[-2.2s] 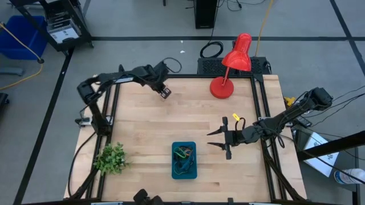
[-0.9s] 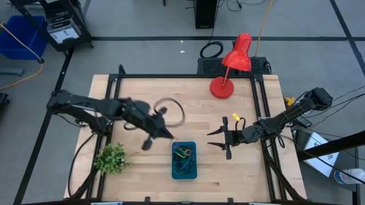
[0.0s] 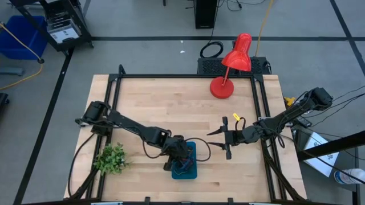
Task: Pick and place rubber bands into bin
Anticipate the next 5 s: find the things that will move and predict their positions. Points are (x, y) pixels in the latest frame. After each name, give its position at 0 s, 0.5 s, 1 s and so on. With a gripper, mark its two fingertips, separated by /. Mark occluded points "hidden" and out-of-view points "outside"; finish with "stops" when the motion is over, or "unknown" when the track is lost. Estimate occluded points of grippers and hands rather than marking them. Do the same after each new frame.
robot's left gripper: (182, 158)/(182, 159) (182, 158)/(182, 158) (182, 153)/(180, 159) (168, 119)/(167, 129) (150, 108)/(149, 118) (140, 104)/(139, 114) (136, 108)/(135, 117) (129, 108)/(128, 117) (137, 112)/(136, 121) (138, 107)/(139, 114) (137, 100)/(139, 107)
robot's right gripper: (208, 142)/(207, 135) (208, 142)/(207, 135) (208, 142)/(207, 135) (207, 142)/(207, 135) (211, 136)/(211, 129) (223, 130)/(223, 123) (229, 130)/(228, 124) (235, 128)/(234, 121) (232, 130)/(231, 124) (231, 123)/(232, 116) (232, 113)/(234, 107)

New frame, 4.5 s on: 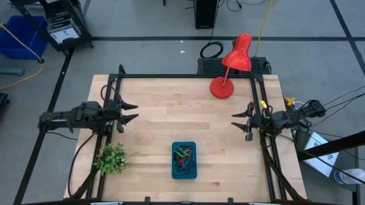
robot's left gripper: (138, 107)/(139, 114) (137, 100)/(139, 107) (138, 99)/(140, 106) (142, 101)/(144, 107) stops
robot's right gripper: (231, 123)/(232, 116) (232, 113)/(234, 107) (231, 114)/(233, 109) (228, 116)/(229, 110) stops

